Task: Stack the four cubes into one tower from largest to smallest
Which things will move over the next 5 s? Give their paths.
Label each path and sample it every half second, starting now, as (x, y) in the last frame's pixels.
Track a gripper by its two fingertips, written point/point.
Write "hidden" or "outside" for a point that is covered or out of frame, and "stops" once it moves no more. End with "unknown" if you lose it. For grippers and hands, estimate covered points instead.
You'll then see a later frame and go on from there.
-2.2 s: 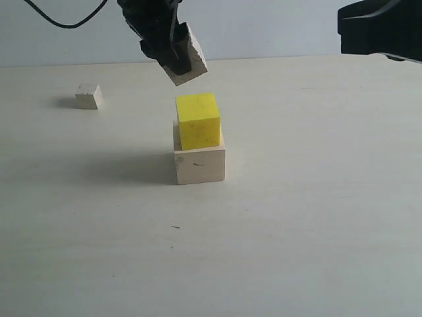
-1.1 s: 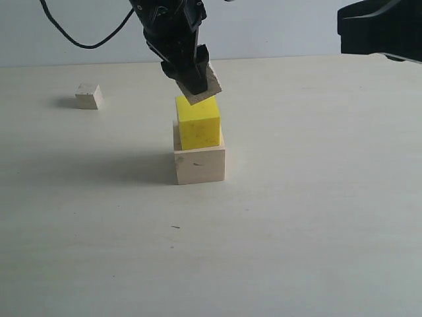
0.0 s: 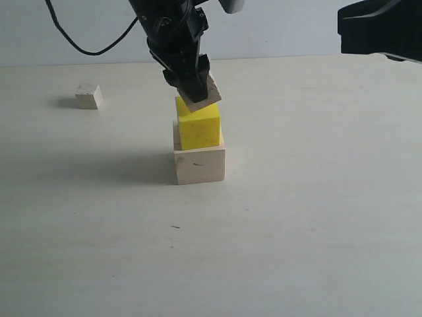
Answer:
medium wooden cube: (198, 87) (193, 87) (192, 82) (193, 88) (191, 94) (191, 94) (192, 94) (191, 91) (192, 90) stops
robot's left gripper: (190, 75)/(200, 102) (185, 73)/(193, 101) (184, 73)/(194, 101) (185, 79)/(195, 108) (181, 77)/(189, 107) (181, 74)/(192, 111) (181, 67)/(190, 101) (183, 74)/(188, 94) (189, 76)/(195, 96) (188, 60)/(194, 81) (91, 3)/(97, 8)

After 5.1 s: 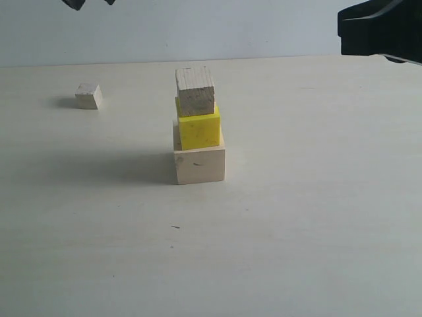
small wooden cube: (88, 96) (88, 96) (88, 96) (88, 96) (88, 96) (88, 96) (88, 96) (84, 95) (98, 59) (117, 15) (121, 19)
robot's left gripper: (79, 4)/(80, 5) (83, 52)/(86, 52) (67, 63)/(92, 64) (73, 70)/(101, 72) (70, 82)/(98, 84) (68, 84)/(96, 85) (70, 91)/(97, 92) (70, 91)/(94, 93) (91, 32)/(113, 31) (122, 4)/outside (118, 19)/(125, 21)
robot's right gripper: (337, 23)/(337, 22) (336, 23)/(337, 23) (337, 24)/(337, 24) (337, 25)/(337, 25) (337, 27)/(338, 27) (337, 27)/(338, 27) (338, 27)/(338, 27) (338, 28)/(338, 28) (338, 28)/(338, 28) (342, 45)/(343, 45) (344, 52)/(344, 52)

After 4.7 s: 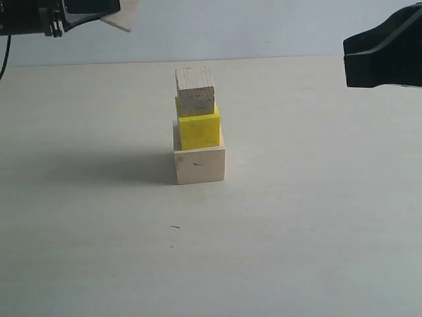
small wooden cube: (121, 12) (121, 24) (167, 40) (171, 40) (184, 42) (196, 47) (198, 58) (199, 53) (199, 49) (200, 49) (200, 54)
robot's left gripper: (119, 7)/(125, 3) (117, 14)/(124, 16) (162, 26)/(168, 40) (165, 19)/(172, 33) (185, 33)/(191, 47) (191, 32)/(198, 46) (193, 44)/(199, 57) (193, 36)/(200, 49) (194, 35)/(200, 49) (195, 36)/(201, 49) (196, 37)/(203, 51)

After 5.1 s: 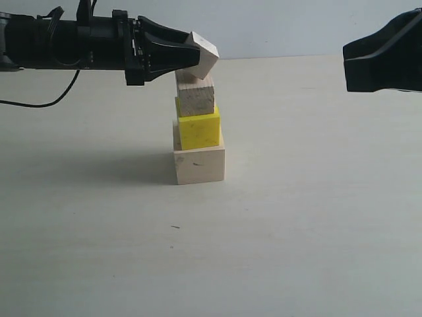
small wooden cube: (200, 55) (200, 57) (200, 59) (199, 59) (195, 64) (193, 68) stops
robot's left gripper: (195, 42)/(202, 56) (196, 46)/(203, 61) (197, 48)/(203, 63) (197, 50)/(202, 66) (193, 55)/(197, 73) (192, 45)/(199, 67) outside/(171, 0) (147, 9)/(147, 9) (140, 47)/(141, 47) (141, 48)/(141, 47) (147, 57)/(147, 56)
robot's right gripper: (343, 56)/(343, 56) (343, 56)/(343, 56) (343, 56)/(343, 56) (343, 56)/(343, 56) (343, 57)/(344, 56) (343, 57)/(344, 56) (333, 53)/(334, 53) (280, 77)/(280, 77) (275, 70)/(276, 70) (288, 59)/(288, 59) (288, 49)/(288, 49)

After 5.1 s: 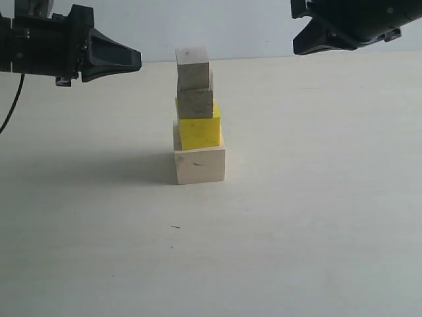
robot's left gripper: (143, 62)/(143, 61) (142, 73)/(142, 73) (142, 72)/(142, 72) stops
robot's right gripper: (295, 48)/(295, 48) (250, 79)/(250, 79) (235, 76)/(235, 76) (226, 78)/(227, 78) (224, 77)/(225, 77) (218, 80)/(218, 80) (218, 78)/(218, 78) (214, 80)/(215, 80) (217, 79)/(217, 79) (215, 77)/(216, 77) (214, 74)/(214, 75)

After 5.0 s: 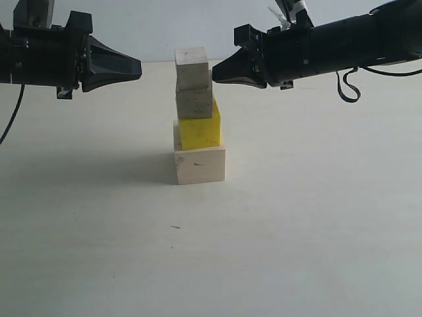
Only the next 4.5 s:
small wooden cube: (191, 68) (190, 68) (189, 68) (189, 68) (188, 68) (188, 68) (182, 69) stops
robot's right gripper: (214, 74)/(214, 75) (211, 77)/(211, 77) (233, 80)/(233, 80) (240, 108)/(241, 108) (220, 124)/(220, 124) (220, 127)/(220, 127) (215, 130)/(215, 130) (235, 135)/(235, 135) (231, 147)/(232, 147) (226, 139)/(227, 140)

